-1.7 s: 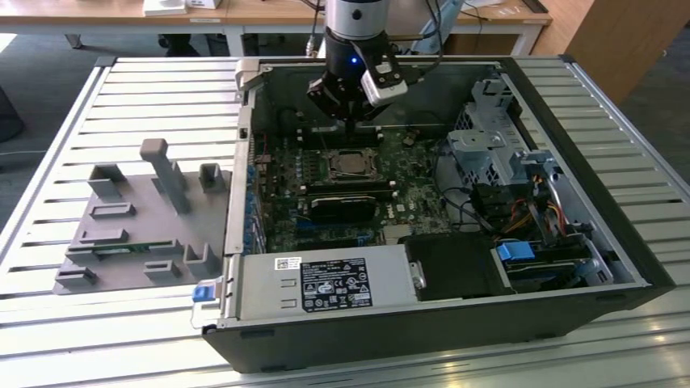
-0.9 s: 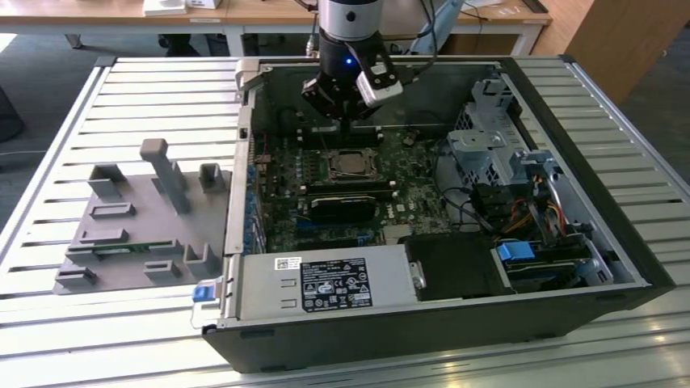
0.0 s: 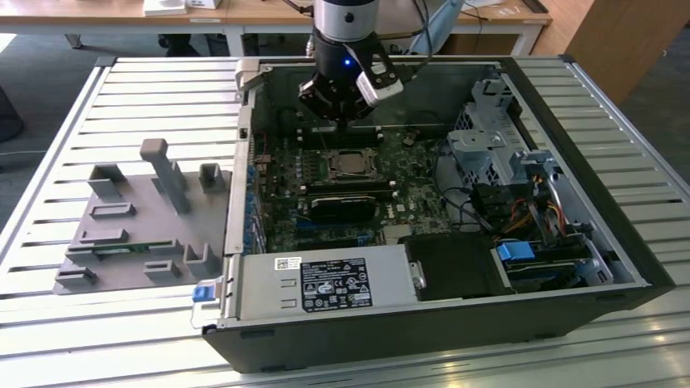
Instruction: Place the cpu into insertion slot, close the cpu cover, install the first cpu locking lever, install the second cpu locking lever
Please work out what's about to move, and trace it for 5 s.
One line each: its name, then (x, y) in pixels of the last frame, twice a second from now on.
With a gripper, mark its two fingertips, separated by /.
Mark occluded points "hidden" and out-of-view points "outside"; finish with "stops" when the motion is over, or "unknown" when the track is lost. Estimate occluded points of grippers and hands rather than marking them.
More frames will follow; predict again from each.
gripper: (339, 148)/(338, 148) (333, 149)/(332, 149) (323, 149)/(322, 149) (315, 149)/(314, 149) (310, 149)/(309, 149) (308, 147)/(307, 147) (308, 142)/(307, 142) (308, 141)/(307, 141) (311, 140)/(310, 140) stops

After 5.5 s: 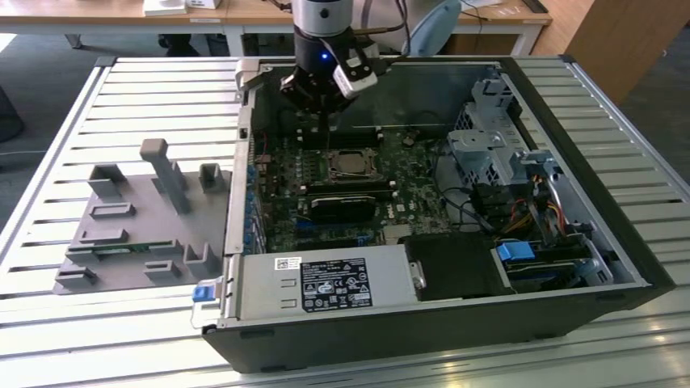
metal cpu locking lever: (328, 138) (336, 139) (341, 140) stops
gripper: (321, 140)/(320, 140) (328, 140)/(327, 140) (336, 140)/(335, 140) (337, 140)/(336, 140) (339, 141)/(338, 141) (340, 141)/(339, 141) (342, 142)/(341, 142) (344, 143)/(343, 143) (347, 143)/(346, 143) stops

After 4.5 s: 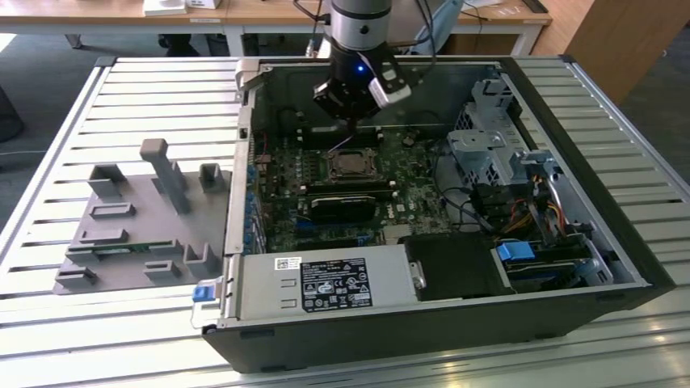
gripper: (349, 144)/(348, 144) (351, 146)/(350, 146) (352, 147)/(351, 147) (354, 148)/(352, 148) (355, 149)/(354, 149) (356, 150)/(355, 150) (357, 152)/(356, 152) stops

